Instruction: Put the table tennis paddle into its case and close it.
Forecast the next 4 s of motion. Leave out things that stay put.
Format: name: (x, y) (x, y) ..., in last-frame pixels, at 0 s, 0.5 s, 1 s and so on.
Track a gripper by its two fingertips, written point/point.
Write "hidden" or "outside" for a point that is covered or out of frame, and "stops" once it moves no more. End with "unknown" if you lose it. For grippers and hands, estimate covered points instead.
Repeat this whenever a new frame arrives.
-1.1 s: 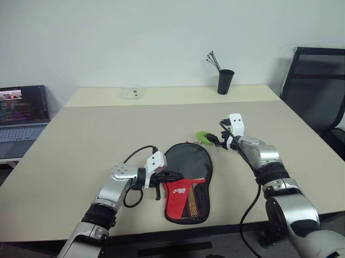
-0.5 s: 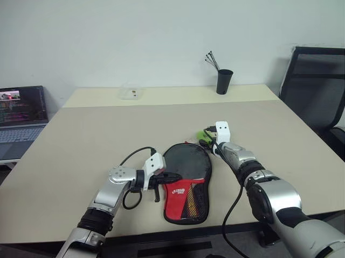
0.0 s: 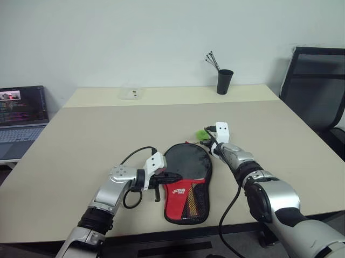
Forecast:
green plush zipper charm: (204, 135) (203, 135) (218, 139) (227, 165) (231, 193) (226, 219) (220, 238) (212, 237) (213, 235)
red and black paddle case: (187, 182) (187, 182) (193, 183) (194, 183) (196, 184) (196, 184) (196, 184) (195, 184) (190, 184)
left gripper: (183, 178)/(181, 175) (191, 175)/(189, 171) (196, 174)/(194, 170) (201, 174)/(199, 170) (209, 174)/(207, 170) (210, 174)/(208, 170) (211, 174)/(209, 170) (205, 173)/(203, 170) (180, 173)/(178, 170)
right gripper: (200, 142)/(203, 140) (199, 142)/(202, 140) (214, 147)/(217, 144) (224, 172)/(227, 170) (229, 200)/(233, 197) (224, 229)/(229, 225) (221, 251)/(225, 242) (225, 231)/(229, 211) (228, 168)/(236, 156)

